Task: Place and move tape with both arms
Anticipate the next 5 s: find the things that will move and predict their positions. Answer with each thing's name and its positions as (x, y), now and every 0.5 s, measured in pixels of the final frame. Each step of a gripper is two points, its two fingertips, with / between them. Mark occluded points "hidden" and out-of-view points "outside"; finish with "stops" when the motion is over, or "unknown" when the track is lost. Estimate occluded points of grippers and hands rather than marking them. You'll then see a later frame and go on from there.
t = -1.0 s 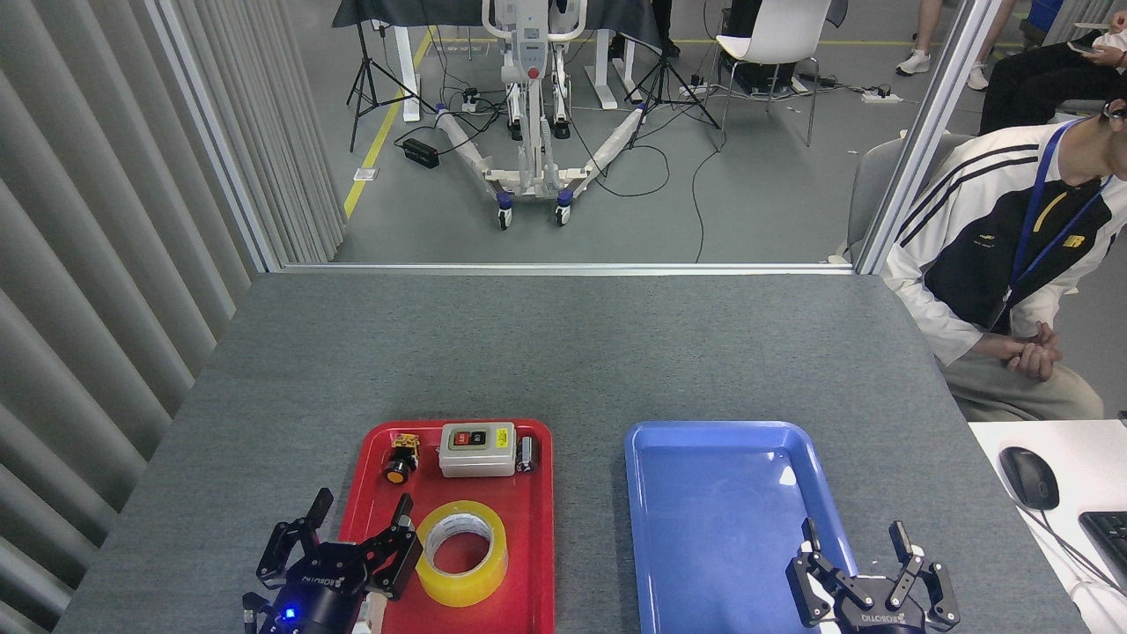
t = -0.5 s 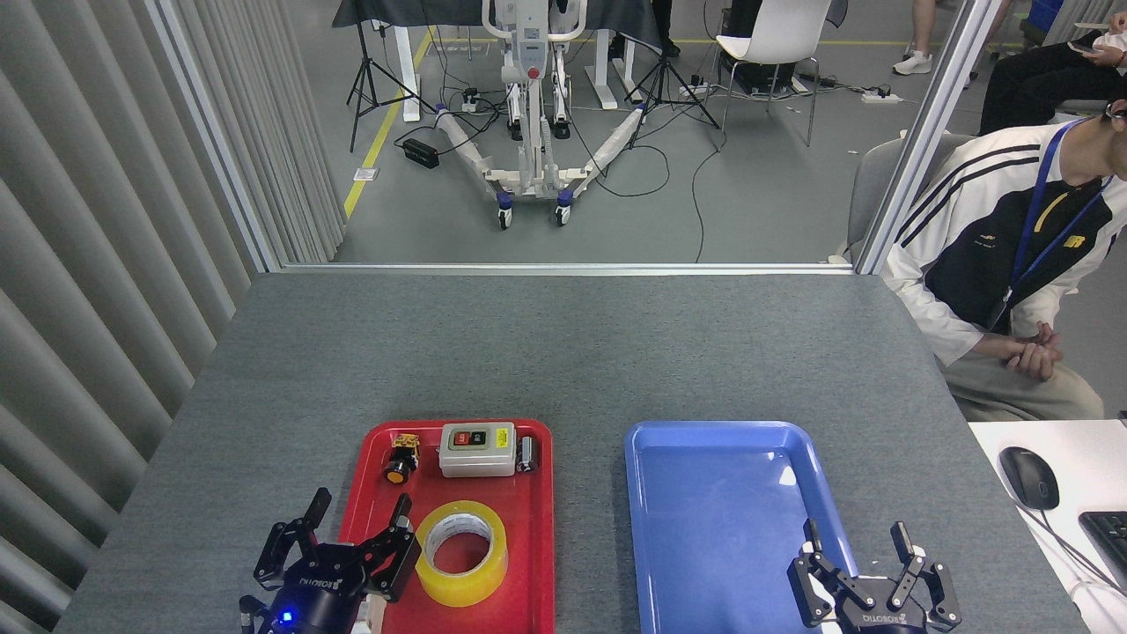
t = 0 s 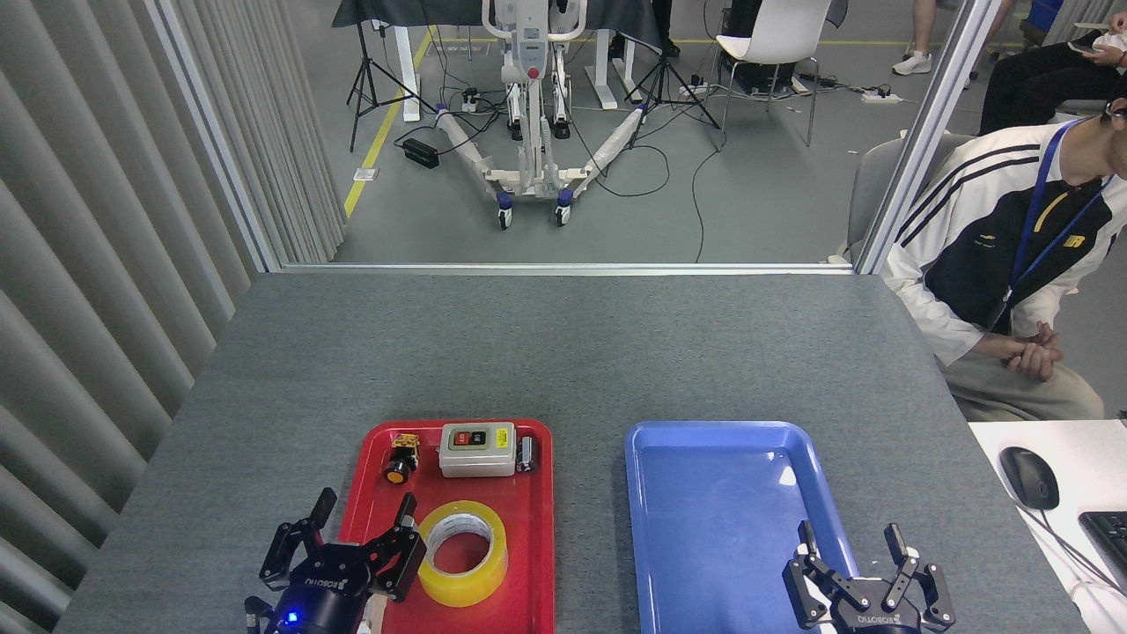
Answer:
yellow tape roll: (461, 553) (461, 553) (461, 553) (468, 551) (492, 543) (549, 525) (595, 521) (614, 526) (619, 530) (625, 539) (642, 551)
robot's left gripper: (338, 487)/(412, 492) (366, 479)/(435, 486) (393, 504)/(458, 513) (410, 534)/(449, 539) (447, 535)/(447, 535) (535, 493)/(535, 493) (575, 495)/(575, 495) (598, 503)/(598, 503) (599, 504)/(599, 504) (604, 510)/(604, 510) (567, 484)/(592, 513)
robot's right gripper: (884, 524)/(804, 523) (877, 525)/(797, 525) (878, 526)/(798, 526) (879, 527)/(799, 527) (878, 527)/(799, 527) (876, 528)/(797, 527) (873, 527)/(794, 526) (853, 524)/(774, 531) (744, 541)/(689, 601) (615, 571)/(606, 583) (609, 583)/(609, 583)

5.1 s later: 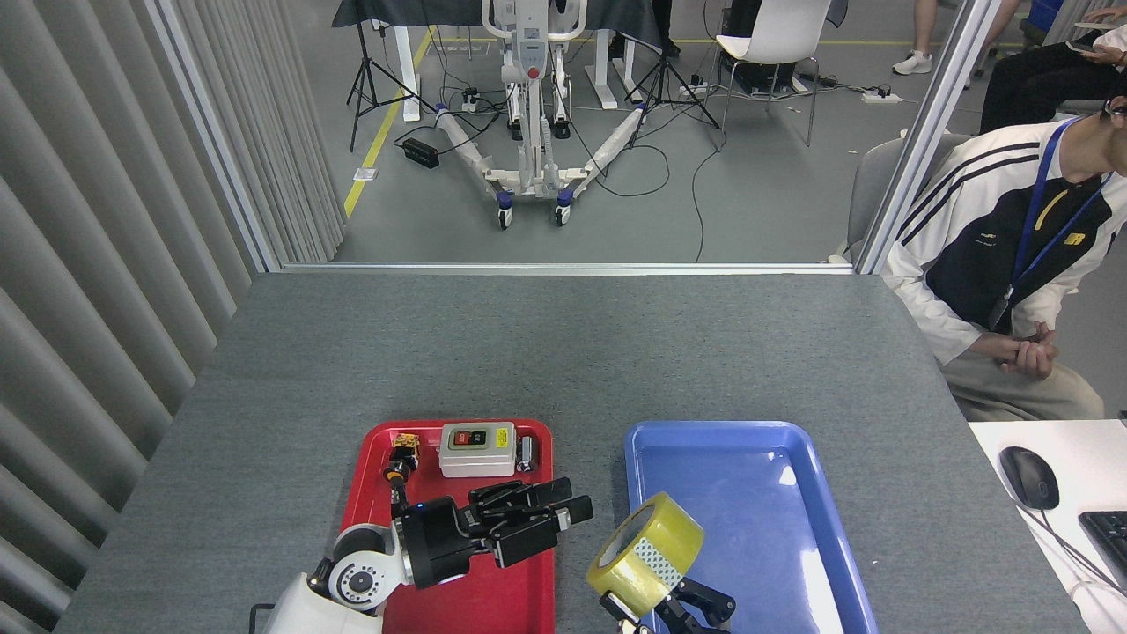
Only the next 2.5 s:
yellow tape roll: (645, 553) (746, 530) (777, 535) (748, 537) stops
robot's left gripper: (561, 484)/(586, 512) (422, 449)/(469, 477) (344, 469)/(417, 483) (330, 469)/(404, 479) (307, 475)/(385, 486) (298, 479)/(376, 488)
robot's right gripper: (610, 585)/(610, 585) (713, 543)/(713, 543) (792, 527)/(730, 552) (817, 493)/(750, 507) (895, 477)/(816, 475) (900, 488)/(820, 484)

